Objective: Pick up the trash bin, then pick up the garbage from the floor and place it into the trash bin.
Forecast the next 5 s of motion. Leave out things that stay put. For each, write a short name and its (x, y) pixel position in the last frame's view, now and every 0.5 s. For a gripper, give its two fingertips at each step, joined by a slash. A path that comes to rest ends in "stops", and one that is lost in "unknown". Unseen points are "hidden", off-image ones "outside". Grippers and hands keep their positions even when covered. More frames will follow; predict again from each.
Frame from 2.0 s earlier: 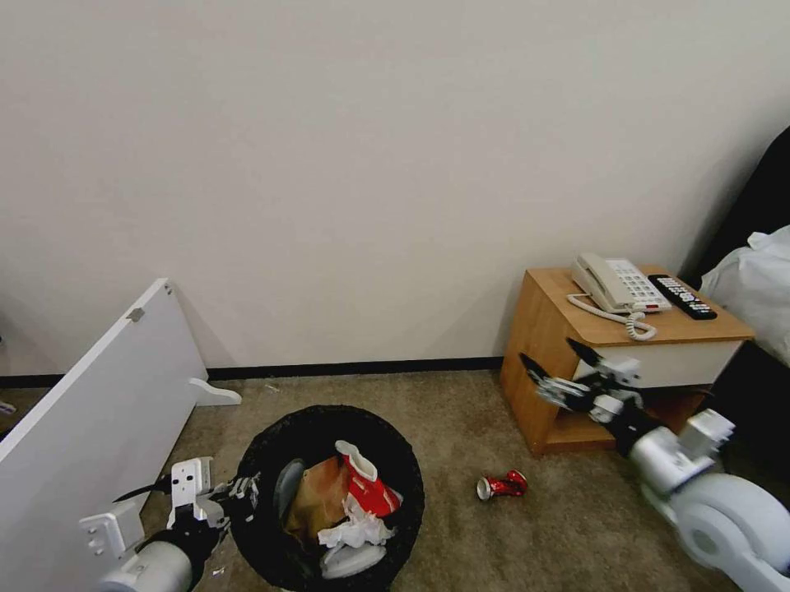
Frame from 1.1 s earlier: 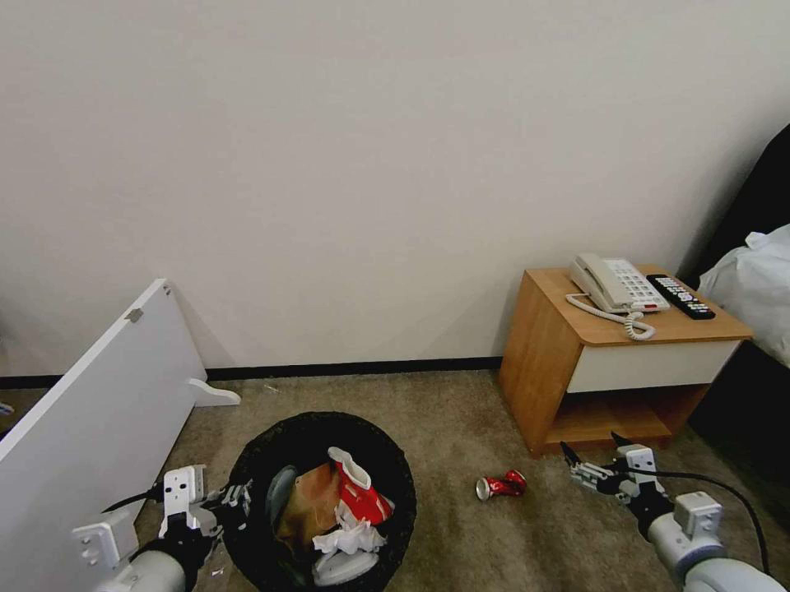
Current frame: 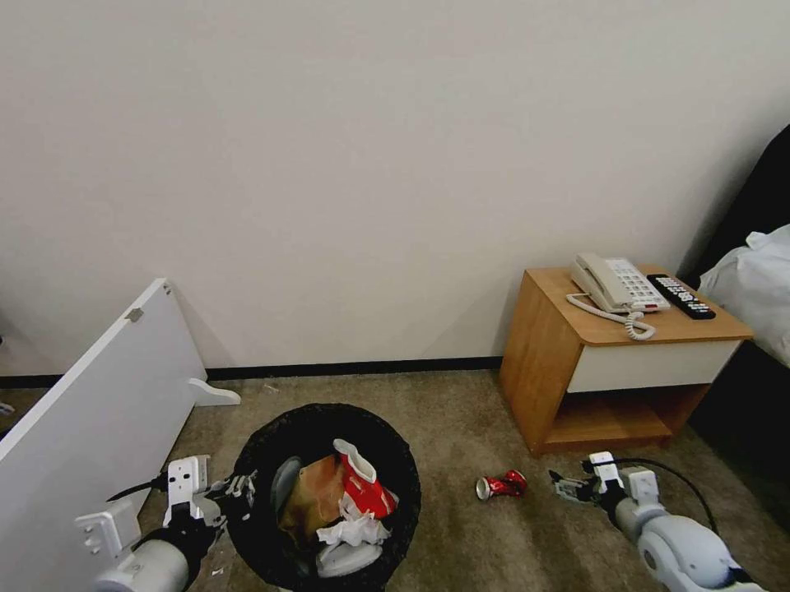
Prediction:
crushed red soda can: (501, 486) (501, 486) (501, 486) (501, 487) (502, 489) (501, 496) (503, 501) (506, 505) (516, 510) (522, 510) (548, 478)
robot's right gripper: (604, 469)/(558, 477) (563, 462)/(522, 468) (550, 477)/(511, 482) (528, 473)/(490, 476) (523, 474)/(485, 475) (528, 496)/(489, 487) (533, 513)/(497, 492) (539, 514)/(501, 495) (532, 511)/(513, 502) (526, 506)/(519, 503) (556, 473)/(549, 470)

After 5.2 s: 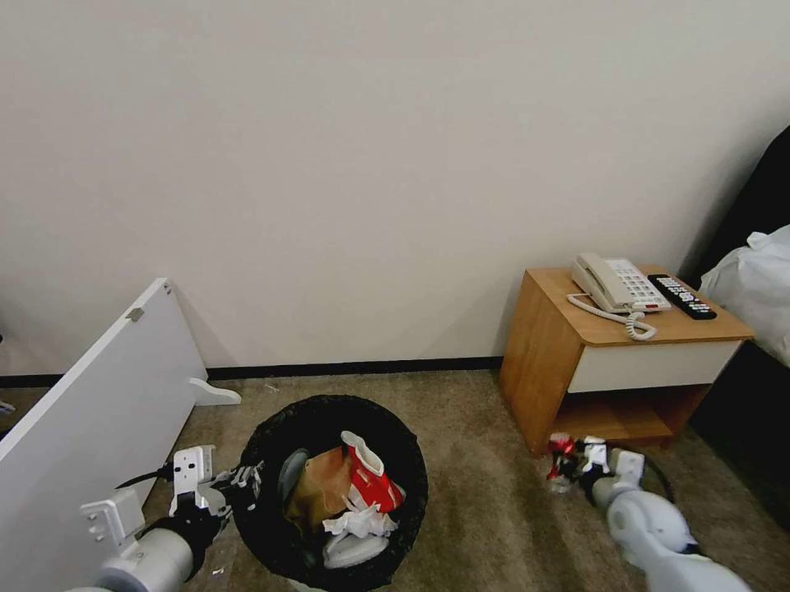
crushed red soda can: (560, 462) (529, 363) (446, 310) (352, 315) (314, 369) (325, 414) (336, 461) (337, 515) (331, 538) (328, 541) (316, 543)
robot's right gripper: (566, 440)/(559, 439) (523, 341)/(516, 342) (441, 279)/(435, 283) (324, 301)/(322, 310) (297, 366)/(297, 378) (315, 406)/(317, 419) (318, 404)/(327, 451) (319, 396)/(336, 479) (319, 371)/(322, 446) (394, 282)/(362, 316) (526, 296)/(484, 313)

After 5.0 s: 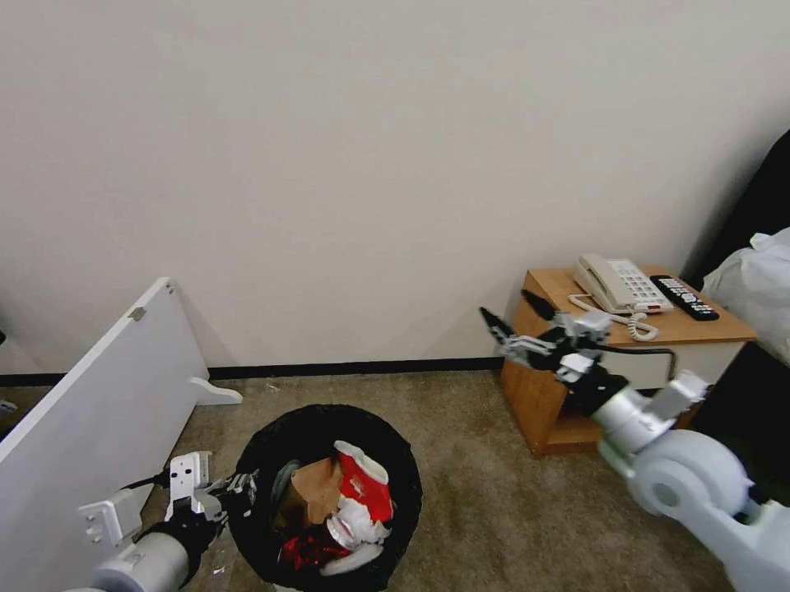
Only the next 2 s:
robot's right gripper: (526, 296)/(484, 313) (636, 330)/(577, 341) (738, 402)/(654, 402) (759, 427)/(667, 425) (750, 422)/(660, 421)

